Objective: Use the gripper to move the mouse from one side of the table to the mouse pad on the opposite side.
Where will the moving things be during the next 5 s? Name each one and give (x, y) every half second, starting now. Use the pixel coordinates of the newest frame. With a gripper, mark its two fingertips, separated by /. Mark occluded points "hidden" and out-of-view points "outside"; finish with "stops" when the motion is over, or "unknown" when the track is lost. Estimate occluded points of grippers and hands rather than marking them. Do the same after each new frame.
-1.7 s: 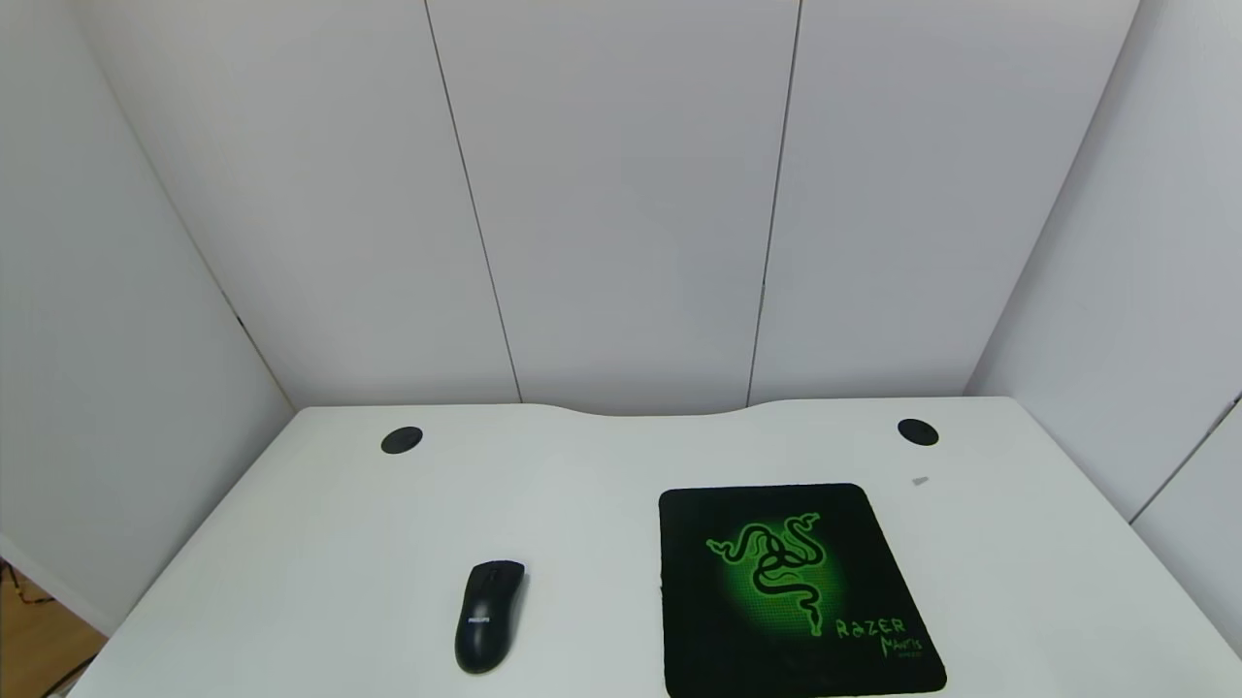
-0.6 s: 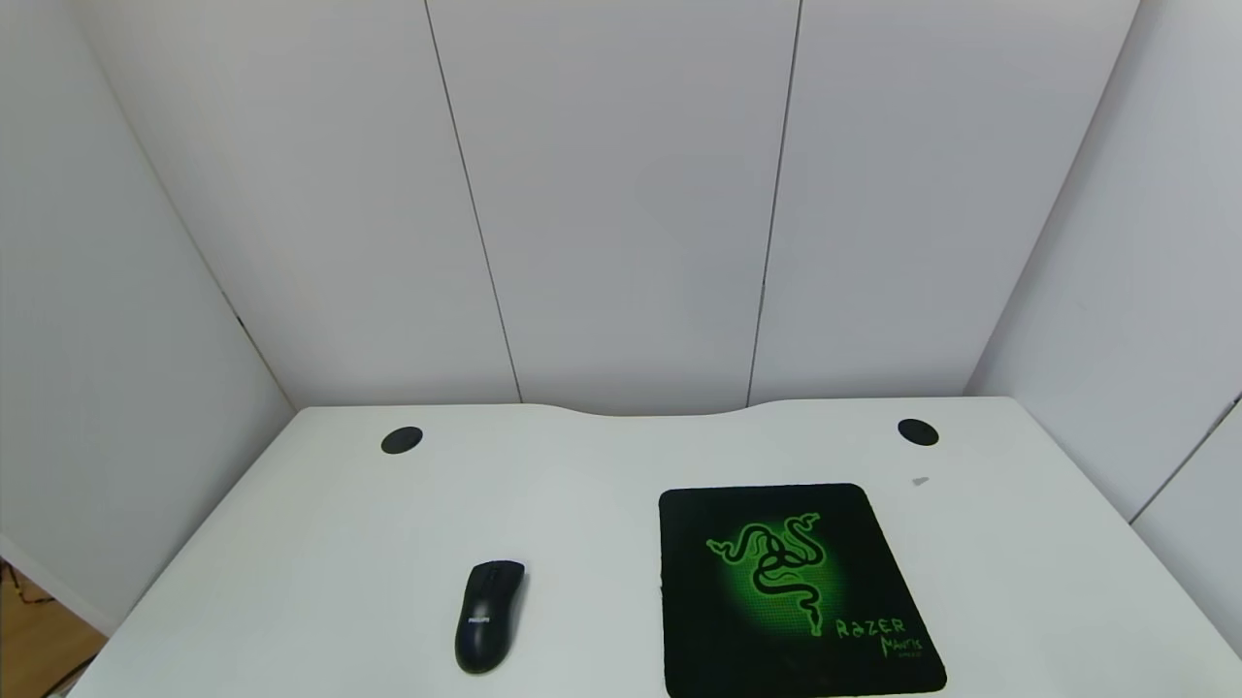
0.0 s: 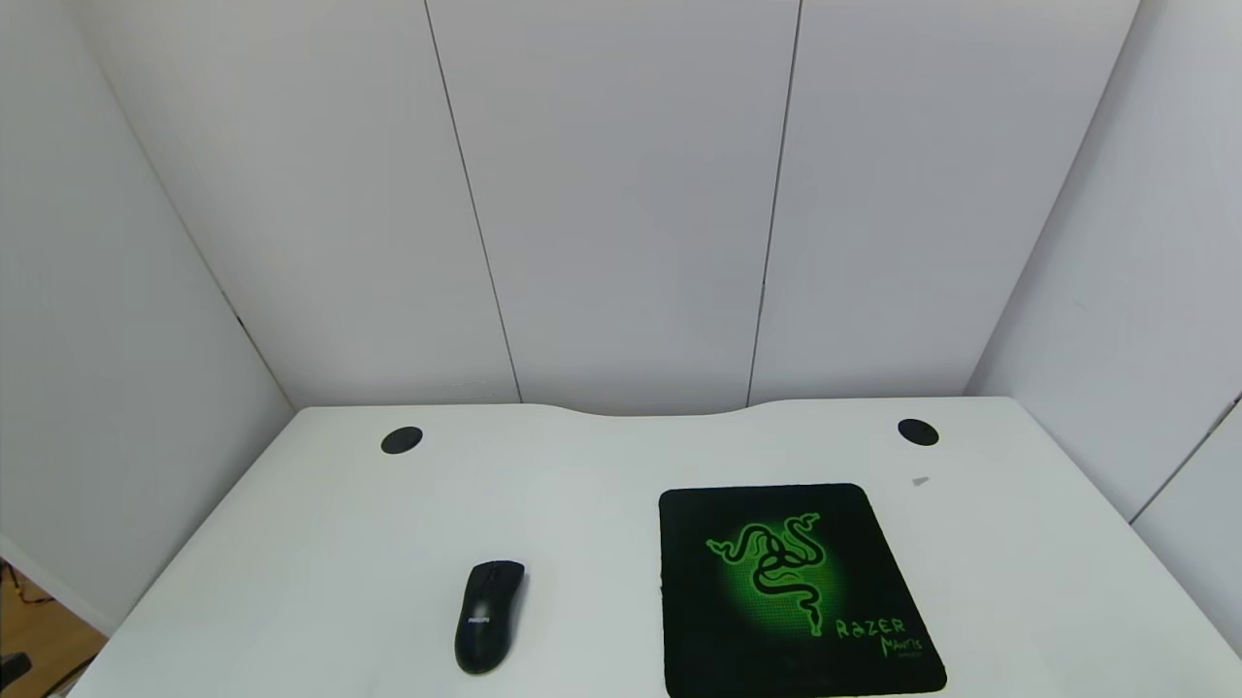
robot's left gripper: (2, 653)/outside (128, 582)/(254, 604) (216, 538)/(333, 542) (309, 542)/(415, 541) (372, 556)/(473, 553) (395, 570)/(493, 570) (412, 588)/(509, 586) (420, 599)/(514, 598) (428, 602)/(520, 597) (430, 605)/(520, 600) (456, 600)/(502, 598)

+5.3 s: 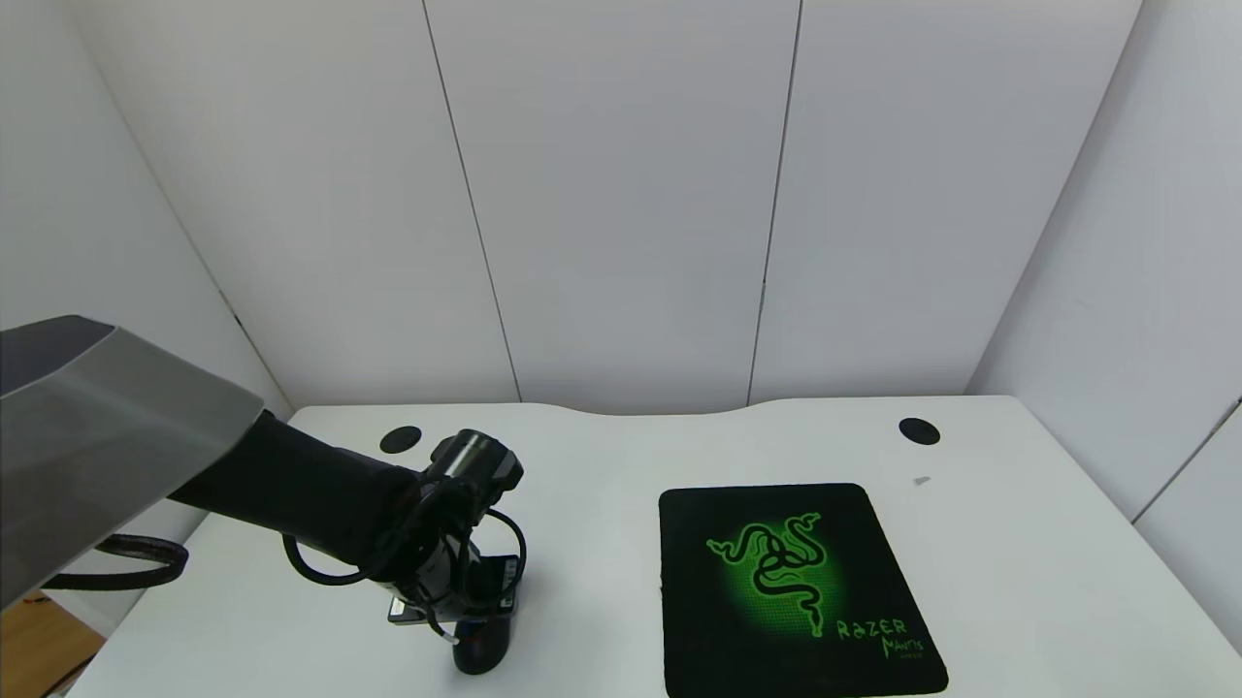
black computer mouse: (489, 615) (476, 622) (497, 589) (548, 582) (599, 591) (662, 602) (721, 610) (754, 615) (764, 623) (760, 625) (752, 622)
robot's left gripper: (456, 600)/(501, 598) (446, 604)/(493, 601) (463, 572)/(512, 563) (514, 566)/(563, 558) (569, 570)/(621, 563) (640, 572)/(691, 563) (696, 589)/(745, 578) (730, 592)/(778, 581) (738, 606)/(784, 597) (732, 603)/(776, 594) (729, 604)/(773, 596)

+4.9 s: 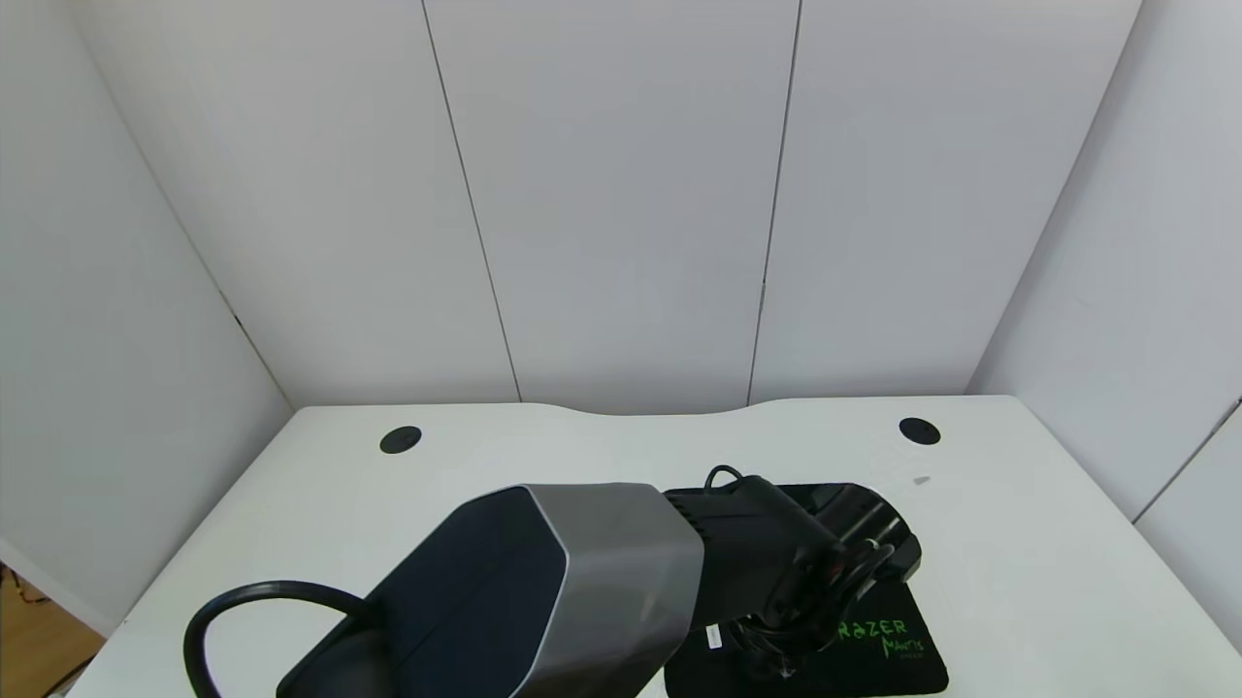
robot's left gripper: (730, 605)/(774, 596) (727, 605)/(770, 597) (724, 606)/(774, 597) (711, 605)/(785, 593) (702, 601)/(785, 589) (651, 536)/(736, 524) (562, 479)/(642, 463) (469, 446)/(554, 430) (396, 432)/(487, 424) (237, 444)/(345, 444) (120, 478)/(247, 486)

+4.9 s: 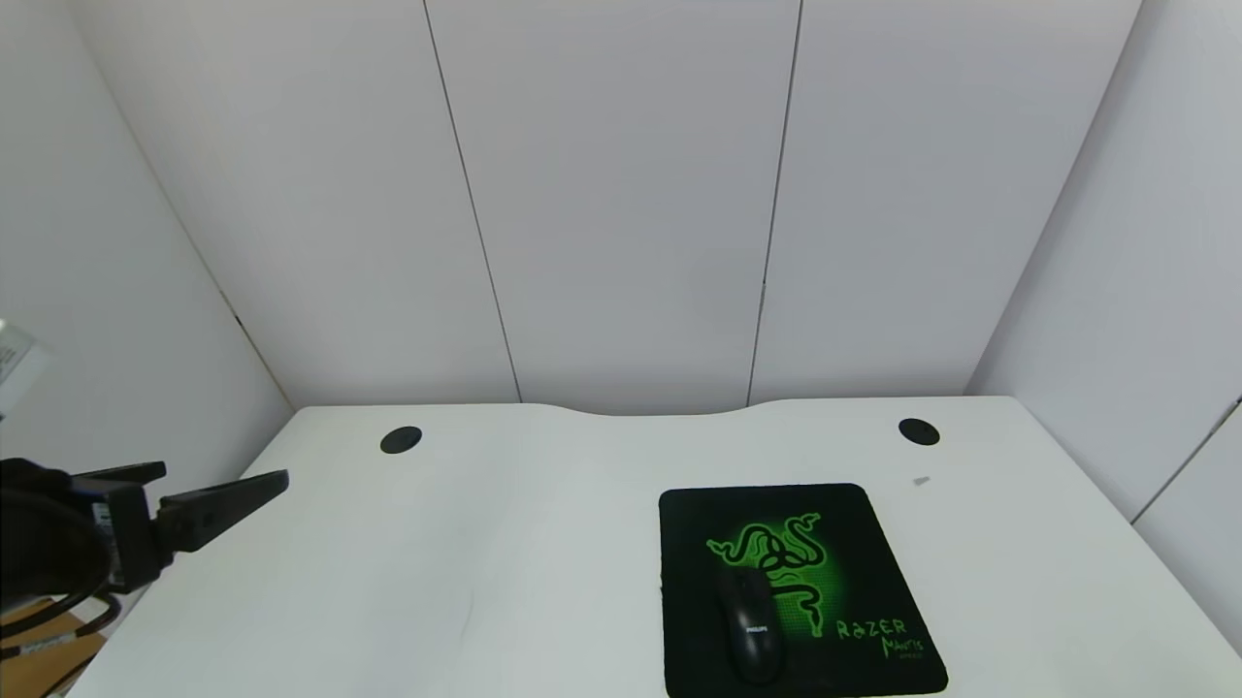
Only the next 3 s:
robot's left gripper: (149, 461)/(271, 465) (22, 521)/(162, 543) outside/(69, 654) outside outside outside outside

